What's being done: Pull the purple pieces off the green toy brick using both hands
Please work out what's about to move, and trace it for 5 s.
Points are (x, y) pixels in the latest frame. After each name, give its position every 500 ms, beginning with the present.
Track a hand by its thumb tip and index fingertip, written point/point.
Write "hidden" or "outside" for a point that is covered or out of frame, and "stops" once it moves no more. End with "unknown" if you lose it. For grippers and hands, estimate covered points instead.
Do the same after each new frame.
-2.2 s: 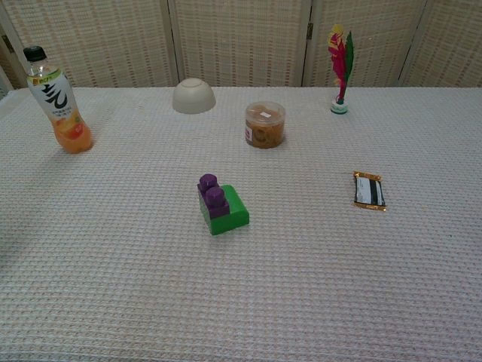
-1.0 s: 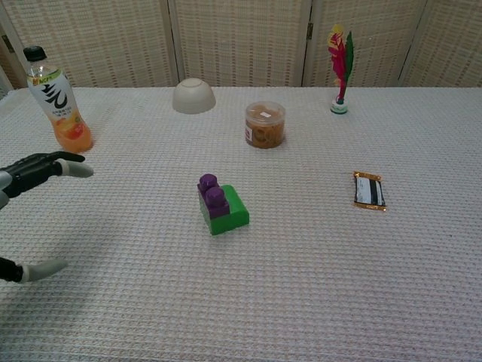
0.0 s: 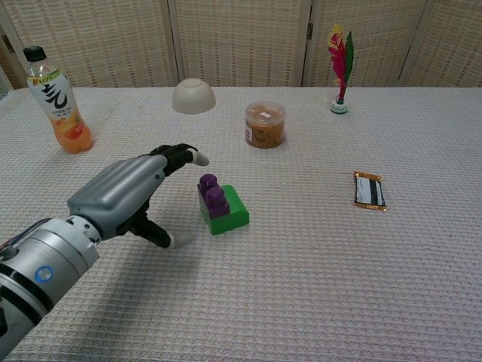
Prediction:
purple toy brick: (213, 197) (213, 197) (213, 197) (213, 197) (213, 197) (213, 197) (213, 197) (216, 196) (215, 188) (208, 173) (213, 155)
green toy brick: (224, 210) (224, 210) (224, 210) (224, 210) (224, 210) (224, 210) (224, 210) (226, 211) (224, 205) (219, 191) (230, 176)
left robot hand: (193, 237)/(208, 163) (204, 228)/(211, 158) (211, 236)/(214, 167) (224, 222)/(222, 157) (236, 211)/(230, 143) (234, 213)/(229, 143) (231, 215)/(227, 144) (233, 214)/(229, 148) (233, 206)/(228, 149) (227, 191)/(223, 143) (235, 173)/(230, 125)

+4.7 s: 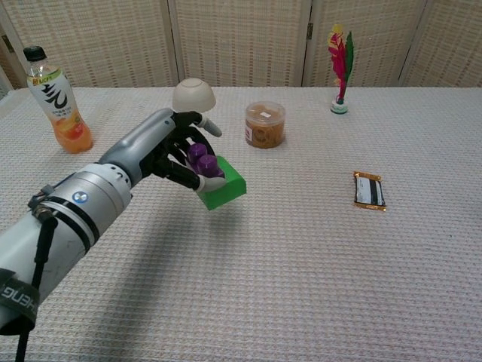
purple toy brick: (205, 164) (218, 149) (227, 140) (229, 142) (229, 143) (224, 142) (224, 130) (222, 121) (182, 154) (160, 186) (170, 201)
green toy brick: (218, 183) (237, 172) (246, 163) (248, 164) (247, 165) (243, 165) (246, 167) (256, 166) (325, 157) (375, 163) (380, 187)
left robot hand: (226, 181)/(221, 135) (242, 167)/(236, 118) (252, 157)/(244, 109) (253, 158)/(246, 111) (254, 159)/(246, 113) (250, 159)/(244, 113) (254, 143)/(246, 101) (252, 136)/(244, 93) (207, 170)/(204, 128) (181, 201)/(181, 161) (184, 214)/(182, 155)
right robot hand: outside (459, 179)/(418, 112) (334, 164)/(304, 128) (286, 175)/(267, 136) (251, 178)/(243, 140) (239, 173)/(237, 138) (242, 179)/(242, 145) (255, 179)/(252, 143) (327, 177)/(307, 140) (379, 186)/(350, 149) (393, 200)/(357, 155)

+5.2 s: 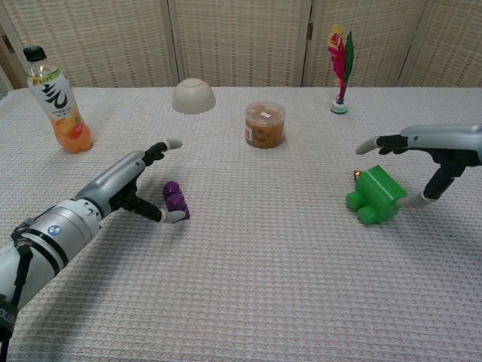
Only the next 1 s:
left robot hand: (185, 214)/(182, 143) (155, 194)/(166, 112) (41, 232)/(64, 138)
right robot hand: (396, 202)/(356, 152) (423, 163)/(378, 98) outside

